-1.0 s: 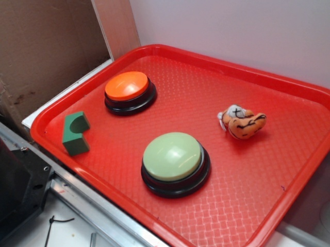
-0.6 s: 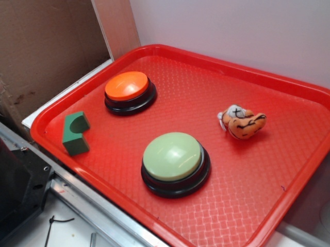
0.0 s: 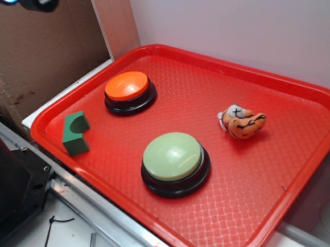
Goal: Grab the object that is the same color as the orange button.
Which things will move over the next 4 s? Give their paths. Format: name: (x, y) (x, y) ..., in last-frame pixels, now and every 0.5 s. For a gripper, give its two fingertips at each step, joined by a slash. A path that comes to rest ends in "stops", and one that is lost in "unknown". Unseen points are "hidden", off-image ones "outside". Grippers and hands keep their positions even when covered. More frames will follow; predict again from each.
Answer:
orange plush tiger toy: (242, 122) (242, 122) (242, 122) (243, 122) (250, 120) (249, 118) (205, 97) (136, 42) (95, 8)
robot's right gripper: (22, 2)/(53, 7) (86, 38)/(129, 39) (158, 81)/(204, 78) (204, 110)/(249, 110) (231, 124)/(276, 126) (243, 123)/(274, 124) (205, 100)/(232, 105) (133, 34)/(158, 34) (90, 11)/(114, 6)

